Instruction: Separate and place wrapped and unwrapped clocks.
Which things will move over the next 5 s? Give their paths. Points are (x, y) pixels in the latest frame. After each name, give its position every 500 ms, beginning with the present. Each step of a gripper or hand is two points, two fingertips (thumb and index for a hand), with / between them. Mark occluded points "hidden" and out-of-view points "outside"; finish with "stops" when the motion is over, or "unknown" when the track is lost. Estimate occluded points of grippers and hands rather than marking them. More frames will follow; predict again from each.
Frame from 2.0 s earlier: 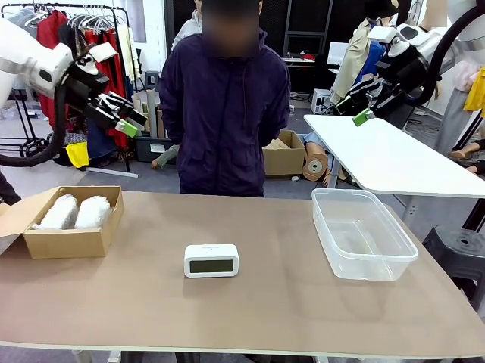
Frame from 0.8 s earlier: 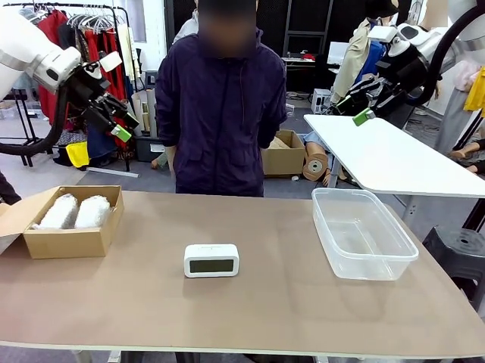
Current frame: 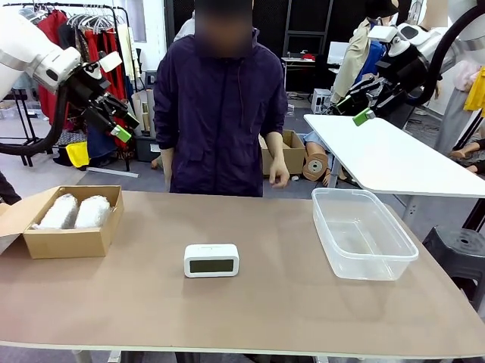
hand on the left: (170, 184)/(168, 191) (169, 184)/(168, 192) (171, 182)/(171, 191) (176, 184)/(175, 192) (181, 181)/(180, 189) stops
hand on the right: (271, 183)/(274, 187) (240, 172)/(244, 180) (228, 181)/(235, 204) (229, 176)/(235, 201) (230, 174)/(233, 199) outside outside outside outside outside outside
robot's right gripper: (341, 111)/(355, 122) (341, 111)/(355, 122) (341, 111)/(355, 122) (304, 123)/(317, 136) (257, 160)/(263, 180) (236, 203)/(244, 229) (234, 211)/(243, 237) (234, 210)/(243, 236) (223, 218)/(230, 244) (215, 222)/(222, 248) (213, 228)/(217, 253)

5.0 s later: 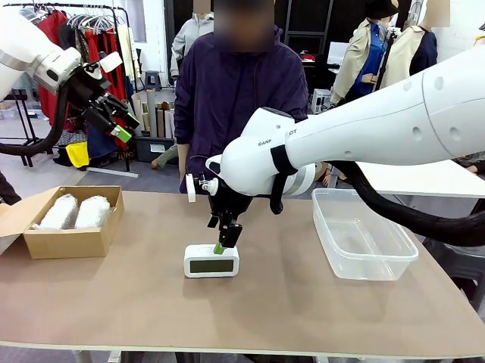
white digital clock: (211, 261) (211, 261) (211, 261) (212, 262) (212, 265) (208, 254) (202, 221) (203, 191) (203, 160) (206, 153) (227, 141)
hand on the left: (184, 181)/(183, 189) (183, 182)/(182, 191) (181, 183)/(180, 191) (179, 183)/(178, 191) (177, 183)/(176, 191) (176, 180)/(174, 188) (174, 175)/(174, 182) outside outside outside outside
robot's right gripper: (213, 228)/(217, 253) (214, 236)/(216, 259) (216, 247)/(217, 270) (213, 252)/(216, 274) (213, 260)/(215, 273) (209, 255)/(214, 267) (202, 210)/(205, 224) (206, 167)/(207, 180) (204, 148)/(204, 161) (203, 152)/(203, 165) (230, 135)/(225, 145)

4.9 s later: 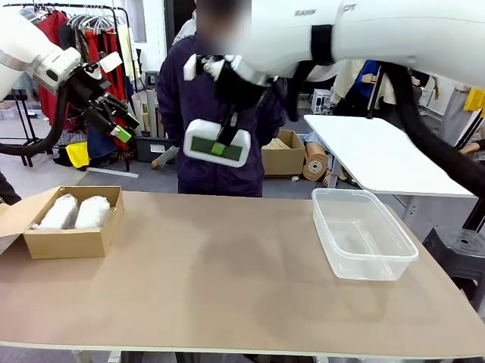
white digital clock: (217, 143) (269, 135) (322, 154) (337, 162) (336, 163) (349, 174) (369, 187) (360, 205) (362, 213) (363, 223) (362, 234)
robot's right gripper: (217, 142)/(214, 153) (277, 133)/(267, 141) (332, 152)/(316, 157) (345, 160)/(328, 164) (344, 160)/(327, 165) (355, 172)/(338, 175) (378, 186)/(361, 187) (369, 203)/(353, 202) (370, 213)/(354, 212) (370, 216)/(354, 214) (371, 234)/(355, 233)

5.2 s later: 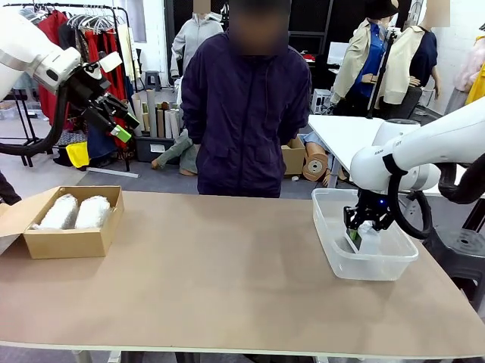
robot's right gripper: (372, 238)/(356, 237) (373, 238)/(357, 237) (376, 242)/(358, 241) (382, 242)/(352, 239) (381, 228)/(351, 226) (381, 226)/(351, 223) (381, 227)/(351, 224) (374, 224)/(345, 223) (356, 199)/(336, 207) (336, 185)/(338, 195) (331, 158)/(340, 165)

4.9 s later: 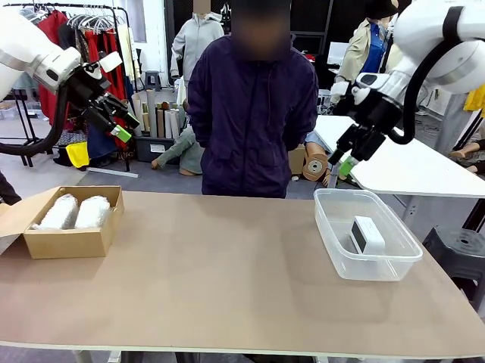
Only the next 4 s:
robot's right gripper: (333, 163)/(342, 171) (325, 143)/(332, 153) (328, 144)/(330, 158) (326, 144)/(329, 157) (314, 139)/(320, 150) (312, 139)/(319, 150) stops

